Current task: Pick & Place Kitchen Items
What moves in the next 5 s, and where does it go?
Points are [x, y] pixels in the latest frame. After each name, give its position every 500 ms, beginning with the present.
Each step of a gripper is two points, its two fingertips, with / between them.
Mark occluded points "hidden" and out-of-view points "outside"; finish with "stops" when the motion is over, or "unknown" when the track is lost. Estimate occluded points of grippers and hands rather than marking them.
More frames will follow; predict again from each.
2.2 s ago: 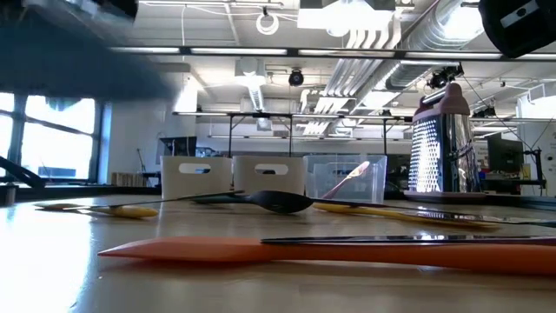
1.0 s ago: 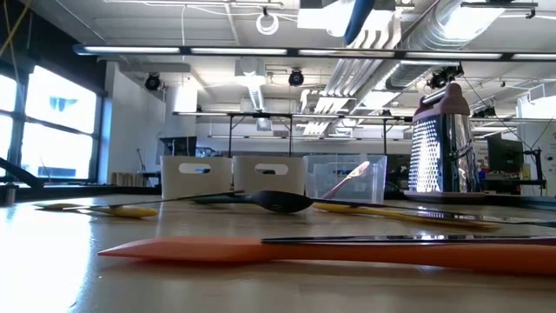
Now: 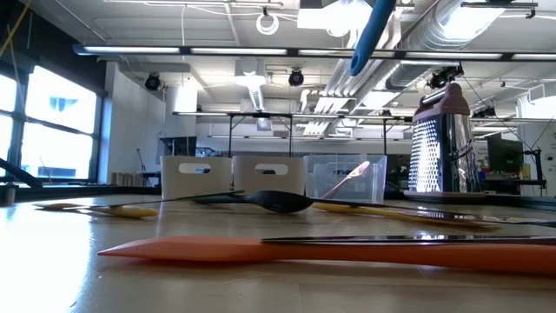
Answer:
blue plastic spoon: [373, 31] [375, 32] [378, 33] [399, 45] [373, 18] [333, 26] [298, 74] [278, 126] [275, 140] [273, 144] [274, 150]
robot's right gripper: outside outside outside outside outside outside [297, 77]/[296, 75] [278, 122]/[276, 120] [278, 131]/[276, 129] [273, 136]/[271, 134] [276, 145]/[274, 142]

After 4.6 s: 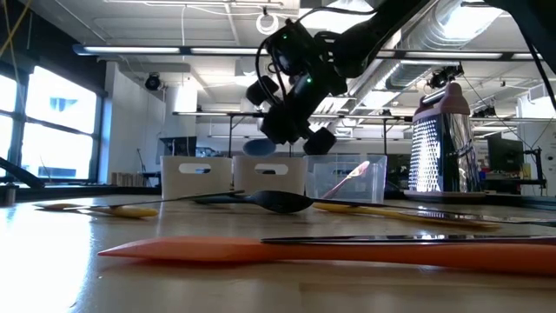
blue plastic spoon: [273, 145] [273, 155] [268, 173] stops
robot's right gripper: [274, 138]/[272, 136] [277, 148]/[273, 144] [276, 148]/[273, 145] [266, 95]/[265, 91] [295, 22]/[296, 19] outside outside outside outside/[506, 14] outside/[547, 96] outside/[531, 146]

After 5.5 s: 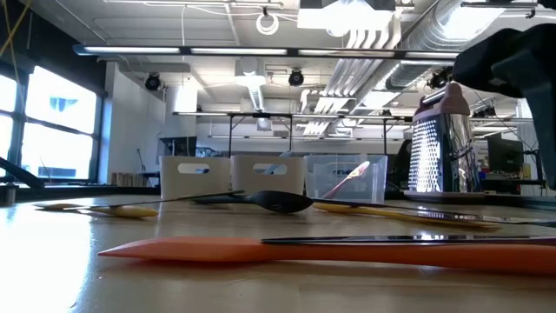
iridescent metal knife: [417, 240] [417, 240] [416, 239] [415, 238] [416, 240] [417, 244] [420, 235] [424, 226] [422, 156] [421, 81] [407, 69]
shiny metal knife: [482, 218] [482, 218] [482, 218] [482, 218] [482, 218] [482, 219] [477, 223] [471, 227] stops
robot's right gripper: outside outside outside/[546, 216] outside outside outside outside outside outside outside [491, 77]/[486, 76]

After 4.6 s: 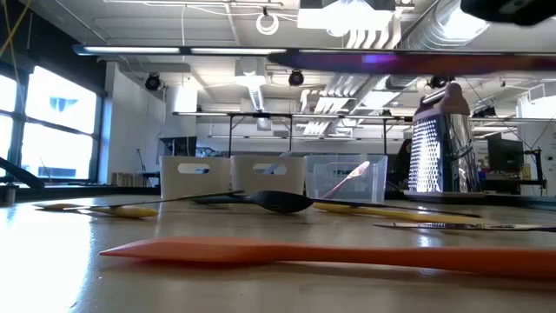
iridescent metal knife: [420, 62] [402, 71] [384, 81] [369, 94] [371, 119] [370, 139] [363, 143] [352, 160] [341, 177] [337, 181] [337, 181]
robot's right gripper: outside [452, 83]/[449, 83] [394, 69]/[393, 68] [386, 90]/[385, 89] [393, 98]/[391, 97] [396, 122]/[394, 122] [381, 128]/[379, 127] [374, 140]/[371, 139] [374, 158]/[370, 156] [372, 155]/[362, 150] [386, 127]/[371, 117]

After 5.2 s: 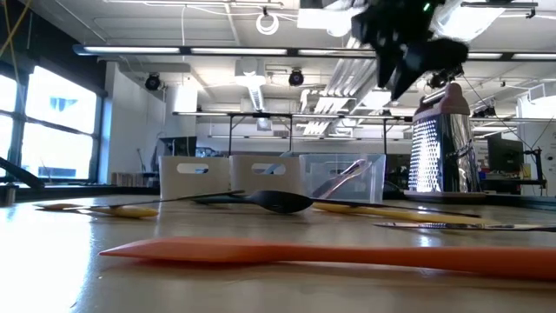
robot's left gripper: outside outside outside outside outside [238, 9]/outside [179, 107]/[106, 75] [193, 148]/[129, 136] [226, 184]/[179, 189] [210, 223]/[145, 242] [190, 273]/outside
robot's right gripper: [393, 99]/[382, 89] [460, 1]/[442, 16] outside outside outside outside [440, 40]/[395, 70] [345, 90]/[330, 106] [372, 71]/[351, 87] [389, 65]/[362, 82] [388, 65]/[362, 83]

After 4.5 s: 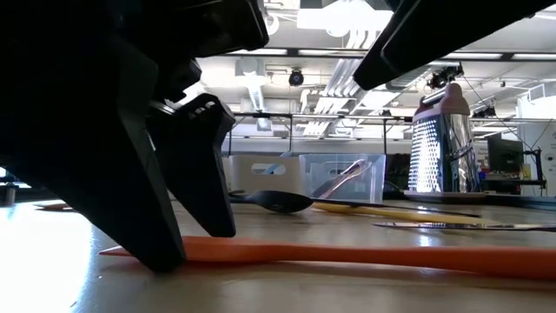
orange silicone spatula: [335, 255] [335, 255] [335, 255] [335, 255] [336, 254] [332, 238] [330, 230] [328, 238] [325, 247] [321, 247] [316, 248]
robot's left gripper: [210, 223]/[145, 242] [190, 273]/outside [185, 287]/outside [179, 301]/outside outside outside outside outside [157, 218]/[156, 218] [140, 225]/[140, 225] [157, 220]/[142, 224]
robot's right gripper: [389, 65]/[362, 82] [388, 65]/[362, 83] [388, 64]/[362, 83] [389, 64]/[363, 83] [391, 66]/[364, 84] [391, 66]/[364, 85] [391, 67]/[365, 85] [390, 55]/[364, 76] outside outside outside

